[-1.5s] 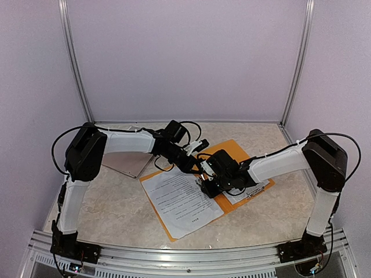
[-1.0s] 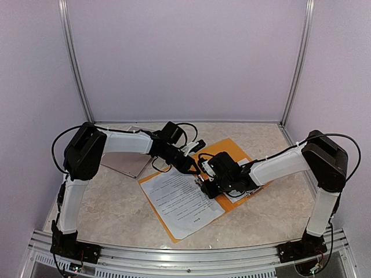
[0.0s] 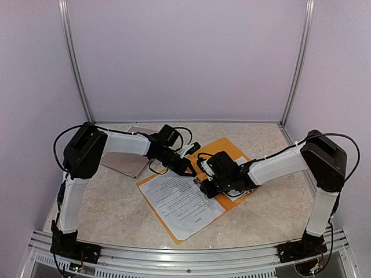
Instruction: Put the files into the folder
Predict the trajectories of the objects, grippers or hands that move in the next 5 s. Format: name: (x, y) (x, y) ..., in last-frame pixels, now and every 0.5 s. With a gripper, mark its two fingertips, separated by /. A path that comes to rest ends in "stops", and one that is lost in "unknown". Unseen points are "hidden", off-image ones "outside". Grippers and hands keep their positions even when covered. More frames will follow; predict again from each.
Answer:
robot's left gripper: (194, 176)/(194, 176) (194, 176)/(194, 176) (194, 177)/(194, 177) (194, 176)/(194, 176) (195, 176)/(195, 176) (194, 175)/(194, 175) (193, 175)/(194, 175) (190, 171)/(195, 172) (178, 160)/(188, 162) (151, 170)/(170, 168) (132, 195)/(152, 186)
robot's right gripper: (202, 189)/(206, 187) (201, 189)/(205, 187) (201, 189)/(205, 187) (201, 189)/(205, 187) (201, 189)/(205, 187) (201, 189)/(205, 187) (200, 189)/(204, 187) (200, 189)/(204, 187) (199, 190)/(203, 188) (196, 186)/(211, 176) (220, 167)/(238, 161)

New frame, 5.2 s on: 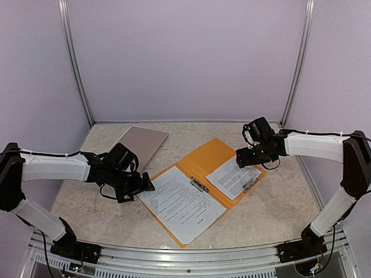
orange folder: (198, 189) (201, 188) (204, 187) (207, 186) (208, 186) (208, 186) (209, 186) (211, 185) (213, 183) (210, 182) (207, 183)
large printed sheet: (180, 204) (183, 202) (186, 200) (189, 199) (189, 199) (189, 199) (189, 198) (190, 194) (191, 189) (196, 186) (191, 190)
small printed sheet: (234, 177) (236, 177) (239, 178) (241, 178) (242, 178) (242, 178) stops
robot's left gripper: (134, 198)/(154, 189) (137, 205)/(157, 193) (146, 200)/(163, 186) (150, 196)/(166, 182) (141, 201)/(157, 187) (150, 199)/(165, 183) (152, 197)/(166, 180) (155, 194)/(167, 177) (160, 191)/(171, 175) (177, 170)/(187, 155) (164, 178)/(180, 164)
robot's right gripper: (237, 161)/(255, 158) (239, 153)/(255, 152) (236, 157)/(249, 157) (237, 163)/(249, 165) (242, 157)/(257, 157) (239, 154)/(252, 154) (239, 160)/(249, 161) (241, 163)/(250, 166) stops

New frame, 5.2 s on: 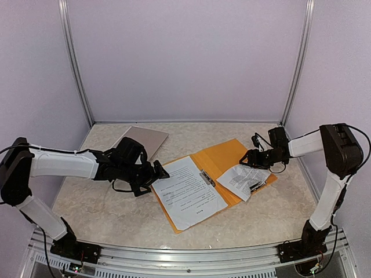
orange folder: (207, 183) (207, 183) (207, 183) (205, 185) (205, 185) (211, 180) (219, 174) (219, 172) (207, 180) stops
large printed sheet: (187, 192) (187, 192) (187, 192) (184, 193) (184, 193) (186, 181) (195, 171) (206, 160) stops
robot's left gripper: (151, 189)/(168, 176) (140, 204)/(157, 190) (150, 199)/(165, 183) (153, 198)/(166, 181) (153, 198)/(165, 179) (162, 191)/(172, 174) (177, 181)/(187, 165) (192, 154)/(202, 140) (205, 146)/(216, 133) (167, 172)/(184, 160) (144, 196)/(162, 184)
robot's right gripper: (240, 162)/(250, 165) (244, 149)/(259, 151) (242, 154)/(257, 154) (242, 159)/(252, 161) (241, 162)/(250, 165) stops

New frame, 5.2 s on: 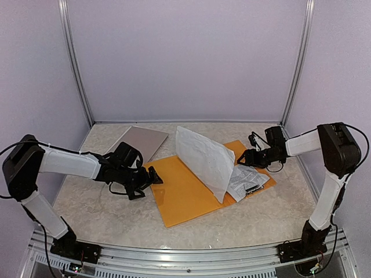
orange folder: (208, 181) (217, 177) (226, 172) (231, 169) (233, 169) (234, 168) (235, 164) (235, 164) (237, 172) (236, 172) (224, 172)
large printed sheet: (206, 160) (206, 162) (205, 164) (213, 165) (229, 164) (243, 164) (240, 169) (238, 172) hidden hidden hidden
robot's left gripper: (145, 194)/(162, 182) (162, 185)/(173, 171) (178, 150)/(190, 136) (206, 139)/(219, 126) (219, 137)/(231, 125) (222, 146)/(235, 135) (221, 150)/(235, 143) (228, 128)/(241, 121) (205, 145)/(222, 139) (166, 159)/(186, 152) (153, 160)/(174, 152)
robot's right gripper: (238, 162)/(248, 164) (238, 162)/(248, 164) (238, 162)/(248, 164) (237, 162)/(248, 164) (245, 151)/(260, 153) (267, 139)/(284, 142) (269, 134)/(285, 138) (265, 140)/(281, 143) (260, 141)/(275, 144) (253, 166)/(268, 168) (246, 177)/(260, 180)

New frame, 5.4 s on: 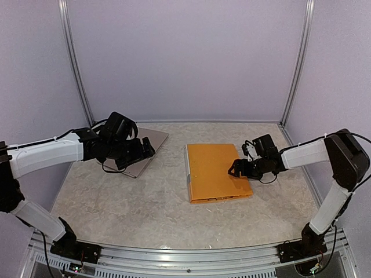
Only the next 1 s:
robot's left gripper: (133, 161)/(154, 152) (121, 160)/(142, 149) (108, 151)/(128, 141)
robot's right gripper: (229, 172)/(244, 174) (225, 161)/(241, 162) (247, 130)/(268, 128)

